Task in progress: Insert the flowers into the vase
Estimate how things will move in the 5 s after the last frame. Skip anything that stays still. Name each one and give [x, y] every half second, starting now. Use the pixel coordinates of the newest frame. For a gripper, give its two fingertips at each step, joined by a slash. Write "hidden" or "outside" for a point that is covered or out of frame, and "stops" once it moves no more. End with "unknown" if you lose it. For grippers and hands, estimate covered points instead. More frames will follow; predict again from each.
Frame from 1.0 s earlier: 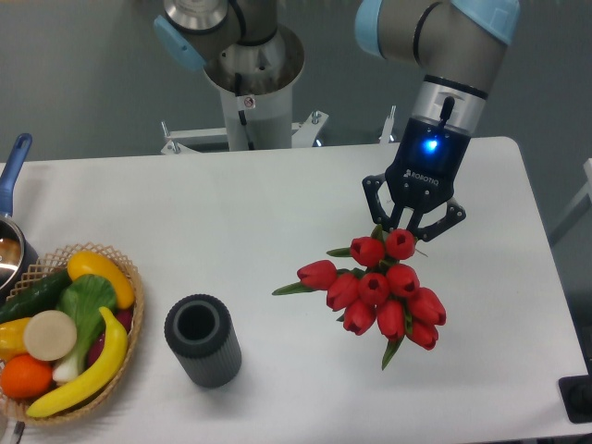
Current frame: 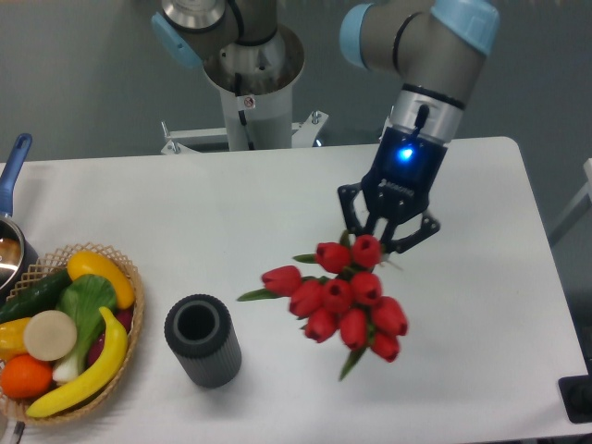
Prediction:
red tulip bouquet: [339, 297] [256, 258] [173, 228] [123, 231] [110, 256] [135, 282] [166, 310] [173, 322] [164, 322] [162, 324] [170, 331]
gripper: [372, 273]/[362, 269] [280, 284]/[271, 277] [218, 257]/[211, 249] [152, 271]/[147, 262] [153, 290]/[148, 281] [169, 303]/[163, 295] [197, 326]/[192, 318] [197, 328]/[192, 320] [184, 324]/[180, 316] [182, 328]/[176, 319] [205, 344]/[182, 304]

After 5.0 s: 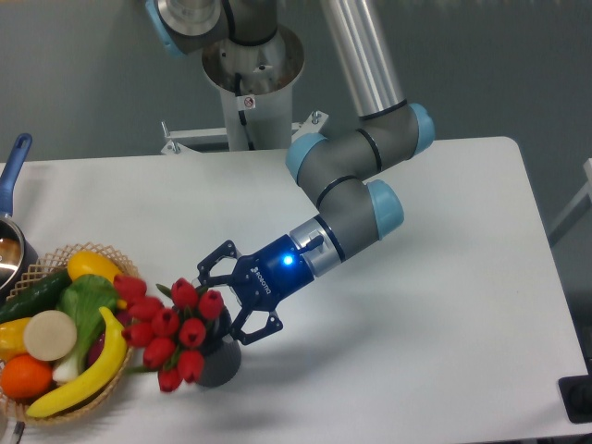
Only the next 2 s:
gripper: [205, 344]/[182, 304] [224, 346]/[191, 292] [264, 310]/[223, 265] [333, 286]/[285, 254] [424, 208]/[367, 193]

